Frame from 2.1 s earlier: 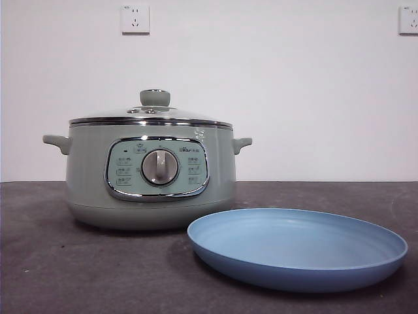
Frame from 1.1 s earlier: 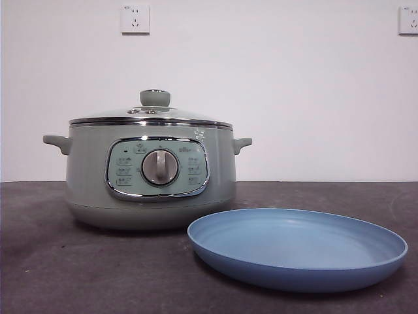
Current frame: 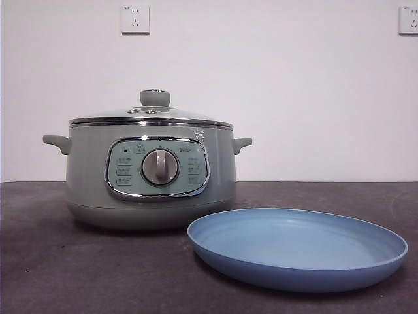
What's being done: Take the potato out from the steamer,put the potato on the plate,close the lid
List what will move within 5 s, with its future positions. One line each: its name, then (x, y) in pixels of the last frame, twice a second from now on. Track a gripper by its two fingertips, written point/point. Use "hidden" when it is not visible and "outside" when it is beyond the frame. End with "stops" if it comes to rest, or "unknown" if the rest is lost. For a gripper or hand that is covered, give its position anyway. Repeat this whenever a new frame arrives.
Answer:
glass steamer lid with knob: (152, 113) (152, 113) (152, 113) (152, 113) (152, 113) (152, 113) (152, 112) (134, 75) (106, 21) hidden hidden
left gripper: outside outside outside (117, 62)/(156, 42) (136, 102)/(175, 92) (141, 106)/(182, 98) (146, 106)/(170, 103) (146, 104)/(170, 101) outside outside outside
right gripper: outside outside outside outside outside outside outside outside (301, 5)/(333, 43) (176, 20)/(223, 69) (120, 118)/(172, 126)

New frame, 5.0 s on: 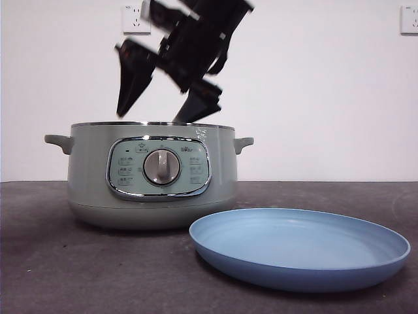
orange-brown potato: hidden hidden hidden (180, 51) hidden (344, 19) (321, 121) (295, 202) (296, 228) (300, 230) (300, 230)
right gripper: (120, 116)/(172, 124) (126, 158)/(173, 158) (140, 140)/(172, 136) (158, 41)/(195, 41) outside outside (289, 108)/(335, 105) (263, 193)/(305, 186) (261, 220)/(309, 210) (259, 202)/(324, 198) (264, 142)/(330, 150)

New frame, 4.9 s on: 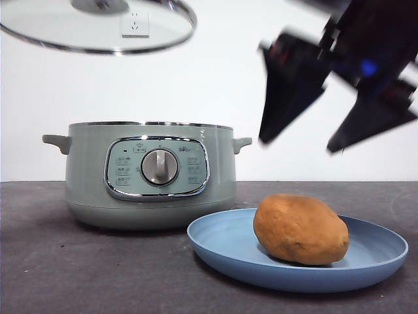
glass steamer lid with knob: (97, 20) (133, 78) (150, 107) (152, 113) stops
left gripper: outside (140, 84)/(167, 82) (144, 97)/(169, 95) (145, 106)/(173, 103) (141, 106)/(175, 101) outside outside outside outside outside outside
right gripper: (264, 142)/(330, 150) outside outside outside outside outside (362, 0)/(388, 17) outside outside outside outside

